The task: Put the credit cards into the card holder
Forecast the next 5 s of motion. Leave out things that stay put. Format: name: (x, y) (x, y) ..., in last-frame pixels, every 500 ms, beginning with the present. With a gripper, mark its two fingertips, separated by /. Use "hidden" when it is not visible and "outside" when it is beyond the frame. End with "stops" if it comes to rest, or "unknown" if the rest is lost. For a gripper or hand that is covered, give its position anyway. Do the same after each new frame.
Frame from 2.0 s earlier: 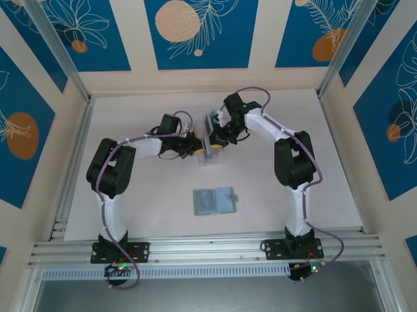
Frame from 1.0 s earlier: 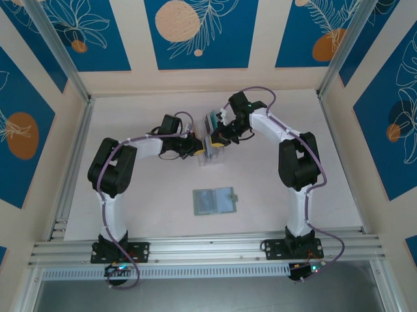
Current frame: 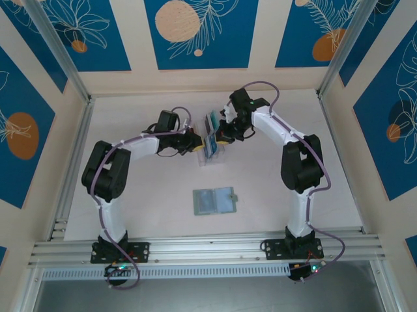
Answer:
blue credit card: (213, 143) (216, 138) (217, 172) (216, 188) (215, 196) (216, 197) (218, 196) (222, 194) (220, 194) (218, 195) (217, 197)
robot's left gripper: (204, 145)/(204, 145) (197, 145)/(197, 145) (199, 174)/(199, 174) (205, 197)/(206, 197) (204, 199)/(204, 199) (204, 199)/(204, 199) (204, 199)/(204, 199) (198, 197)/(201, 197) stops
robot's right gripper: (217, 142)/(217, 142) (219, 136)/(219, 136) (221, 169)/(221, 169) (220, 190)/(220, 190) (219, 193)/(219, 193) (215, 195)/(218, 195) (218, 197)/(218, 197) (224, 194)/(224, 194) (222, 194)/(222, 194) (221, 195)/(221, 195) (220, 198)/(220, 198)

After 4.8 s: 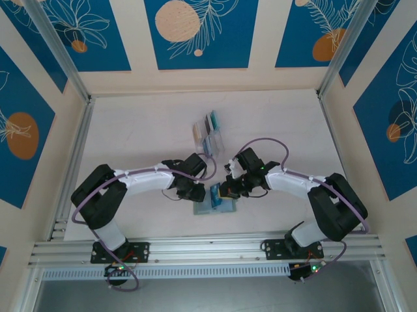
blue credit card: (216, 196) (217, 198) (217, 199) (218, 200) (217, 199) (217, 199) (214, 198) (210, 199) (207, 199) stops
robot's left gripper: (198, 199)/(201, 199) (198, 199)/(201, 199) (198, 199)/(201, 199) (198, 199)/(201, 199) (198, 199)/(201, 200) (198, 199)/(201, 200) (198, 199)/(201, 200) (198, 199)/(201, 200) (192, 198)/(195, 198) (188, 202)/(188, 202) (190, 203)/(190, 203)
robot's right gripper: (219, 196)/(219, 196) (220, 198)/(220, 198) (220, 199)/(220, 199) (222, 203)/(222, 203) (221, 204)/(221, 204) (220, 199)/(220, 199) (217, 200)/(217, 200) (211, 201)/(212, 201) (211, 199)/(211, 200) (210, 199)/(211, 200) (207, 200)/(209, 201)

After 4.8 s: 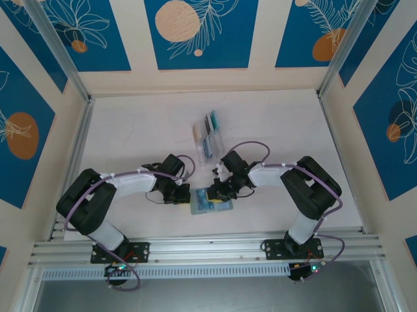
robot's left gripper: (190, 203)/(190, 203) (190, 204)/(190, 204) (190, 204)/(190, 204) (190, 201)/(190, 201) (191, 200)/(192, 200) (192, 200)/(192, 199) (193, 200)/(193, 200) (195, 200)/(195, 200) (188, 200)/(189, 200) (168, 197)/(171, 196) (173, 185)/(176, 184)
robot's right gripper: (208, 200)/(210, 200) (205, 200)/(207, 201) (205, 200)/(211, 200) (208, 200)/(210, 200) (207, 197)/(212, 197) (220, 193)/(234, 191) (234, 192)/(234, 192) (206, 187)/(206, 187) (188, 190)/(194, 191) (185, 187)/(195, 187) (215, 189)/(216, 189)

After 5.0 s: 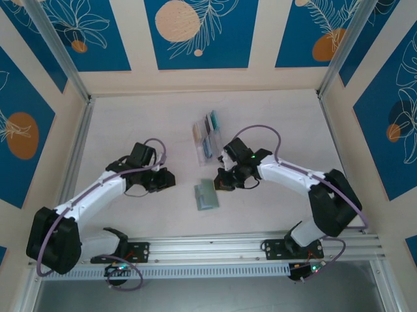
green card holder wallet: (207, 195) (207, 196) (207, 196) (206, 196) (220, 192) (244, 184) (242, 185) (227, 196) stops
robot's left gripper: (173, 185)/(175, 184) (196, 189)/(197, 189) (199, 194)/(200, 194) (200, 195)/(200, 195) (194, 196)/(197, 195) (177, 195)/(181, 194) (172, 196)/(177, 195) (168, 194)/(174, 192) (190, 195)/(199, 194) (206, 195)/(216, 195) (207, 196)/(217, 197)
robot's right gripper: (216, 189)/(216, 189) (206, 199)/(208, 200) (206, 196)/(210, 196) (210, 195)/(219, 196) (219, 193)/(219, 193) (254, 186)/(254, 186) (249, 186)/(251, 185) (207, 197)/(221, 191) (236, 187)/(246, 187) (237, 187)/(242, 187) (239, 189)/(243, 189)

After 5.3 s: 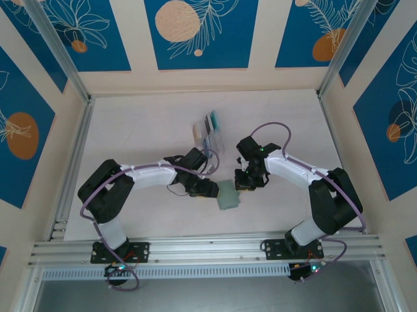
green card holder wallet: (227, 195) (227, 195) (227, 195) (227, 195) (227, 195) (227, 195) (227, 195) (226, 195) (223, 195) (220, 194) (217, 193)
robot's left gripper: (207, 196)/(217, 197) (209, 196)/(218, 196) (212, 195)/(219, 195) (213, 194)/(220, 195) (214, 194)/(220, 195) (215, 194)/(222, 195) (216, 195)/(221, 195) (212, 192)/(218, 192) (196, 178)/(205, 176) (181, 171)/(191, 169) (155, 155)/(174, 153)
robot's right gripper: (239, 189)/(242, 189) (238, 189)/(238, 189) (234, 191)/(234, 191) (232, 191)/(232, 191) (230, 191)/(230, 191) (228, 192)/(228, 192) (228, 192)/(228, 192) (228, 192)/(228, 192) (220, 192)/(220, 192) (211, 185)/(219, 185) (209, 168)/(230, 166)

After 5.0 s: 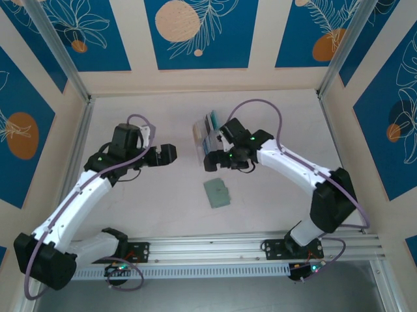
robot's left gripper: (154, 155)/(174, 152) (124, 162)/(148, 158) (118, 150)/(143, 149) (116, 150)/(139, 149) (114, 153)/(138, 150) (121, 152)/(144, 152) (120, 145)/(143, 145) (122, 147)/(145, 148) stops
robot's right gripper: (209, 167)/(231, 165) (245, 139)/(270, 140) (265, 146)/(289, 147) (270, 151)/(293, 154) (265, 147)/(287, 148) (263, 147)/(284, 146) stops

